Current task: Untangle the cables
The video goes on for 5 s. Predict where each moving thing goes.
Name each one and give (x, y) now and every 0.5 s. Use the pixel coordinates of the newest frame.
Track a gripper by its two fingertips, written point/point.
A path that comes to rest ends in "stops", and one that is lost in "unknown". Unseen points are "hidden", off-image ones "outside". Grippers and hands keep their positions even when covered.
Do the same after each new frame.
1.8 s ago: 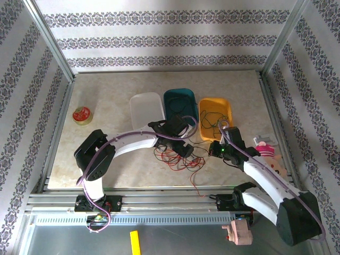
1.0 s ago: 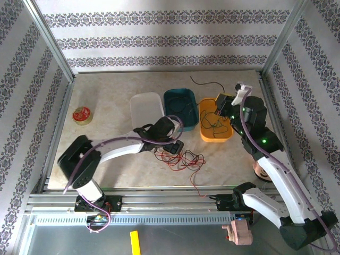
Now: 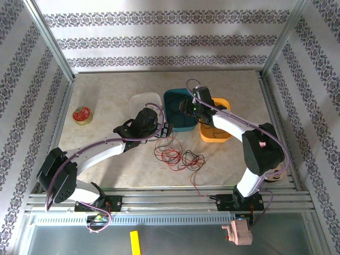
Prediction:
black cable: (193, 160) (193, 160) (193, 160) (192, 160) (191, 152) (191, 127) (181, 110) stops
black cable: (165, 149) (165, 149) (165, 149) (165, 149) (165, 149) (165, 149) (165, 149) (165, 149) (165, 149) (166, 145) (169, 136)
robot's left gripper: (152, 120)/(169, 125) (166, 134)/(180, 142) (182, 149)/(191, 158) (186, 153)/(188, 155) (189, 147)/(189, 147) (187, 118)/(187, 118) (173, 97)/(185, 100) (152, 122)/(168, 127) (145, 135)/(160, 139) stops
robot's right gripper: (183, 106)/(190, 108) (196, 109)/(206, 111) (213, 128)/(223, 132) (220, 129)/(230, 134) (228, 130)/(237, 136) (226, 131)/(235, 136) (215, 133)/(224, 136) (182, 145)/(189, 143) (174, 140)/(181, 139) (171, 133)/(176, 133) (171, 136)/(171, 136)

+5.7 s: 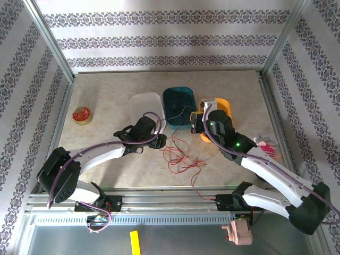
black cable: (174, 123) (177, 109) (180, 95) (182, 88) (182, 99) (182, 110) stops
red cable: (174, 151) (175, 150) (176, 148) (176, 148) (176, 148) (176, 148) (176, 148) (176, 148) (177, 147) (177, 147) (181, 135)
red cable: (183, 153) (184, 152) (184, 151) (184, 150) (184, 150) (184, 150) (184, 150) (184, 150) (185, 151) (186, 151) (190, 149)
robot's left gripper: (149, 136)/(163, 139) (150, 136)/(164, 140) (151, 138)/(165, 142) (153, 137)/(166, 141) (152, 138)/(166, 142) (152, 138)/(166, 143) (154, 135)/(168, 141) (172, 136)/(184, 142) (182, 140)/(192, 146) (190, 144)/(190, 144) (188, 122)/(188, 122)
robot's right gripper: (192, 114)/(192, 114) (208, 85)/(208, 85) (205, 59)/(205, 59) (196, 71)/(196, 71) (189, 94)/(189, 94) (185, 106)/(185, 106) (195, 95)/(203, 97) (205, 119)/(213, 122) (207, 122)/(215, 124) (211, 125)/(218, 127) (213, 125)/(221, 128)

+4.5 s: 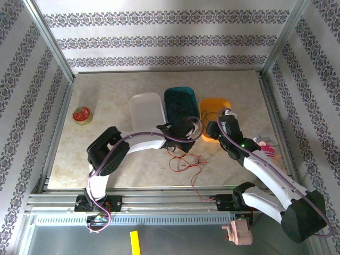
red cable: (177, 147) (181, 135) (178, 127) (175, 124) (176, 118) (164, 109) (151, 105) (150, 114) stops
red cable: (186, 151) (190, 149) (189, 146) (181, 145) (173, 146) (177, 145) (178, 145) (178, 145) (178, 145) stops
robot's left gripper: (190, 144)/(190, 144) (188, 122)/(188, 122) (188, 107)/(188, 107) (186, 102)/(186, 102) (183, 96)/(183, 96) (163, 79)/(163, 79) (160, 99)/(160, 99) (155, 107)/(168, 108) (177, 130)/(189, 142) (176, 146)/(185, 155) (177, 149)/(177, 149)
robot's right gripper: (210, 125)/(218, 127) (213, 125)/(221, 128) (210, 125)/(218, 127) (182, 145)/(190, 144) (189, 143)/(197, 142) (191, 137)/(199, 136) (191, 137)/(200, 136) (191, 138)/(200, 137) (195, 136)/(204, 135) (203, 132)/(212, 132) (207, 132)/(217, 134)

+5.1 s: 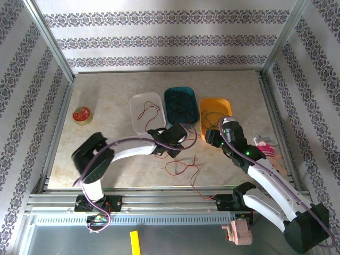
red cable: (176, 143) (166, 126) (157, 109) (151, 98) (151, 99) (152, 99) (149, 102) (142, 108) stops
red cable: (187, 175) (187, 175) (187, 175) (187, 175) (187, 175) (187, 175) (187, 175) (187, 175) (187, 175) (186, 174) (175, 130)
robot's left gripper: (176, 147)/(176, 147) (159, 102)/(159, 102) (150, 105)/(150, 105) (145, 92)/(145, 92) (139, 92)/(139, 92) (146, 104)/(146, 104) (140, 107)/(154, 107) (134, 105)/(150, 106) (169, 153)/(179, 166) (168, 164)/(169, 166) (170, 126)/(170, 126)
robot's right gripper: (208, 132)/(217, 134) (207, 133)/(216, 134) (205, 134)/(214, 135) (204, 135)/(213, 136) (203, 136)/(211, 137) (202, 134)/(211, 135) (201, 134)/(210, 135) (200, 136)/(209, 137) (206, 135)/(215, 137) (208, 135)/(217, 136) (209, 134)/(218, 136)

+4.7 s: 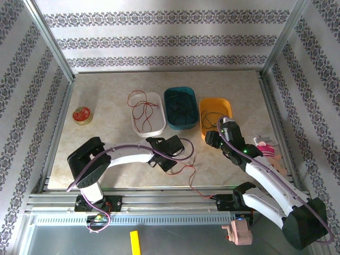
red cable: (186, 174) (168, 101) (152, 107) (147, 105) (148, 111) (149, 114) stops
orange plastic bin: (216, 120) (216, 120) (216, 120) (216, 120) (216, 120) (216, 120) (216, 120) (216, 120) (216, 120) (216, 112) (216, 103)
robot's left gripper: (168, 162)/(168, 162) (154, 97)/(154, 97) (133, 87)/(133, 87) (120, 87)/(120, 87) (134, 101)/(134, 101) (142, 117)/(142, 117) (137, 111)/(151, 112) (111, 106)/(131, 105) (88, 132)/(108, 126) (90, 133)/(109, 127) (85, 129)/(103, 123)
robot's right gripper: (209, 134)/(218, 136) (209, 134)/(219, 136) (209, 135)/(218, 136) (209, 135)/(218, 137) (209, 135)/(218, 137) (209, 136)/(219, 138) (209, 136)/(219, 138) (223, 132)/(235, 136) (227, 150)/(237, 156) (217, 142)/(227, 147) (211, 123)/(222, 125)

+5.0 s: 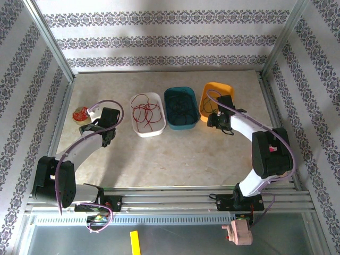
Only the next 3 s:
robot's left gripper: (85, 129)/(103, 123) (86, 124)/(104, 119) (88, 123)/(105, 119) (93, 119)/(111, 116) (96, 119)/(114, 117) stops
robot's right gripper: (211, 123)/(222, 125) (220, 122)/(234, 123) (232, 117)/(251, 121) (224, 116)/(242, 118) stops

